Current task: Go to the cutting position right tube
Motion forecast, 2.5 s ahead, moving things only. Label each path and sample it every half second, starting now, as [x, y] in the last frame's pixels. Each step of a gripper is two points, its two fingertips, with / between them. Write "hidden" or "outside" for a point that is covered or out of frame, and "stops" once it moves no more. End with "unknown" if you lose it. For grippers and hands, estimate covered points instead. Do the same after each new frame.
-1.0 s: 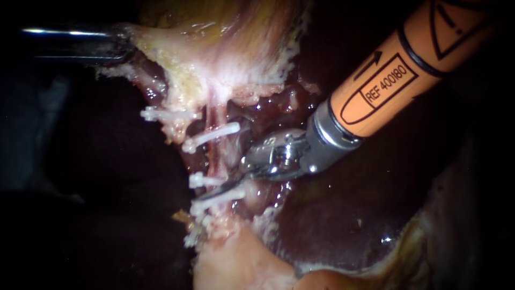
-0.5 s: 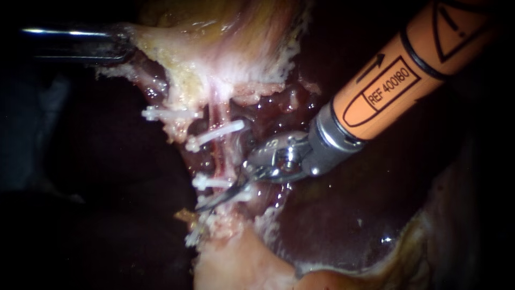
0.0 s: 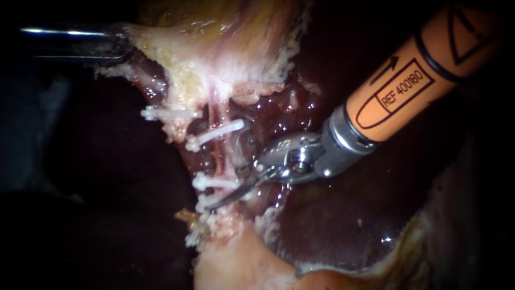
pink tube with white clips: [220, 157] [220, 155] [219, 155] [215, 157] [210, 161] [209, 167]
right gripper (surgical scissors): [204, 209]/[216, 168] [202, 188]/[211, 151] [196, 182]/[198, 147] [177, 183]/[178, 148] [158, 192]/[155, 154] [150, 203]/[148, 163]

